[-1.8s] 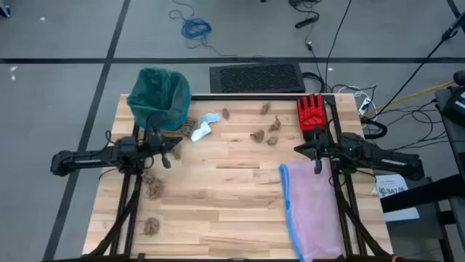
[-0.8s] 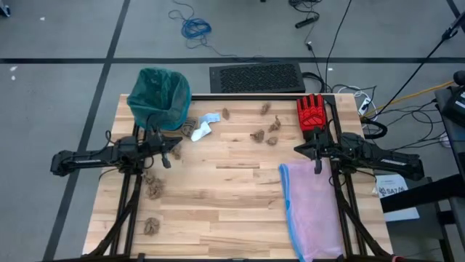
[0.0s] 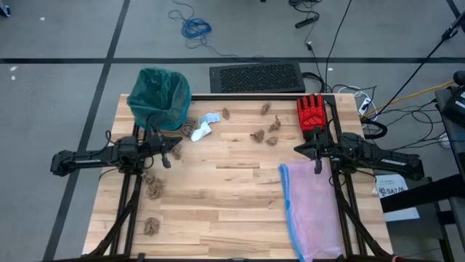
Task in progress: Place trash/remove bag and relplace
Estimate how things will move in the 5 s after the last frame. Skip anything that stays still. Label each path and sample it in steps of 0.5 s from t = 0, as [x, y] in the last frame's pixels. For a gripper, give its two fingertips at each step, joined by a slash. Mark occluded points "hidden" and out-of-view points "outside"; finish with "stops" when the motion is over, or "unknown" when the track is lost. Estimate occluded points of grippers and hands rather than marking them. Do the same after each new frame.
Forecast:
robot's left gripper: [185, 140]/[185, 140] [184, 140]/[184, 140] [173, 153]/[173, 153] [195, 146]/[195, 146] [187, 158]/[187, 158] [174, 154]/[174, 154] [174, 150]/[178, 154] [171, 148]/[176, 152] [179, 154]/[180, 154] [201, 154]/[201, 154] [187, 107]/[187, 107]

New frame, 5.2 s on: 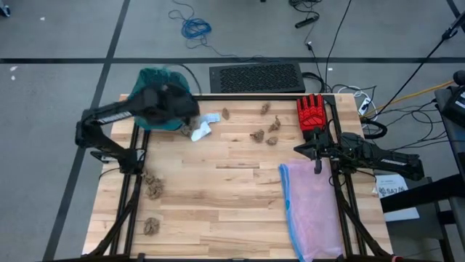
robot's left gripper: [173, 93]/[173, 93] [154, 85]/[154, 85] [160, 89]/[162, 90] [155, 82]/[161, 88] [187, 87]/[192, 94] [225, 111]/[227, 119] [257, 130]/[257, 137] [261, 130]/[262, 137] [259, 130]/[260, 136] [257, 140]/[257, 140] [243, 114]/[243, 114]

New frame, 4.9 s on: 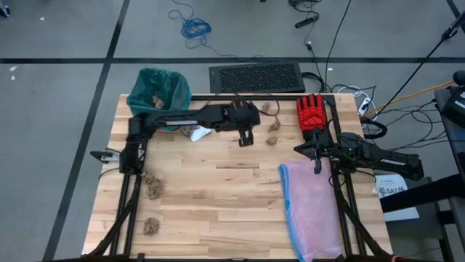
robot's left gripper: [250, 121]/[250, 121] [199, 91]/[199, 91] [165, 77]/[165, 77] [160, 76]/[165, 80] [182, 90]/[182, 90] [218, 113]/[218, 113] [238, 141]/[238, 141] [215, 136]/[215, 136] [208, 135]/[211, 139] [205, 129]/[207, 133] [215, 134]/[215, 134]

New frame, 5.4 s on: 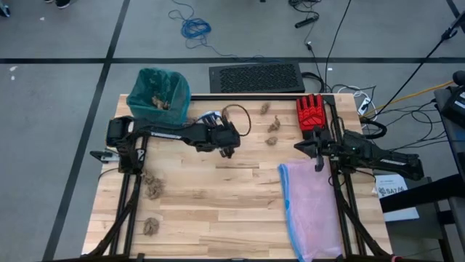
robot's left gripper: [224, 128]/[225, 128] [190, 98]/[190, 98] [166, 88]/[166, 88] [162, 84]/[167, 88] [189, 97]/[194, 105] [203, 121]/[205, 129] [207, 116]/[210, 123] [206, 118]/[209, 125] [205, 116]/[205, 117] [212, 112]/[212, 112] [186, 85]/[186, 85]
robot's right gripper: [294, 145]/[294, 145] [293, 143]/[293, 143] [284, 142]/[284, 142] [281, 142]/[281, 142] [281, 139]/[281, 139] stops

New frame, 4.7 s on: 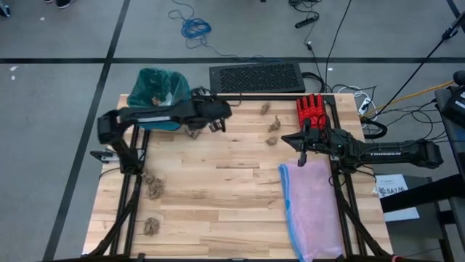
robot's left gripper: [211, 102]/[211, 102] [169, 82]/[169, 82] [156, 80]/[158, 81] [153, 79]/[161, 83] [147, 75]/[154, 80] [178, 98]/[184, 103] [197, 125]/[201, 131] [195, 129]/[198, 134] [194, 125]/[196, 130] [201, 128]/[201, 128] [212, 120]/[212, 120]

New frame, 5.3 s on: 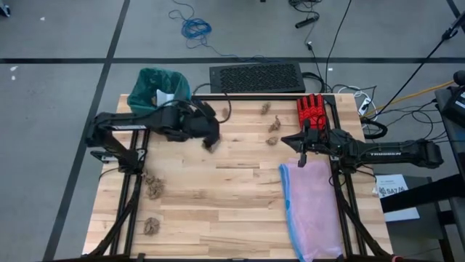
printed cardboard scrap: [211, 143] hidden hidden hidden hidden hidden hidden hidden hidden hidden [156, 100]
robot's left gripper: [207, 117]/[208, 118] [212, 136]/[217, 142] [211, 140]/[215, 148] [212, 136]/[216, 144] [218, 140]/[218, 140] [221, 130]/[221, 130] [195, 96]/[195, 96] [156, 87]/[156, 87] [153, 85]/[156, 87] [168, 99]/[171, 102] [182, 143]/[182, 143]

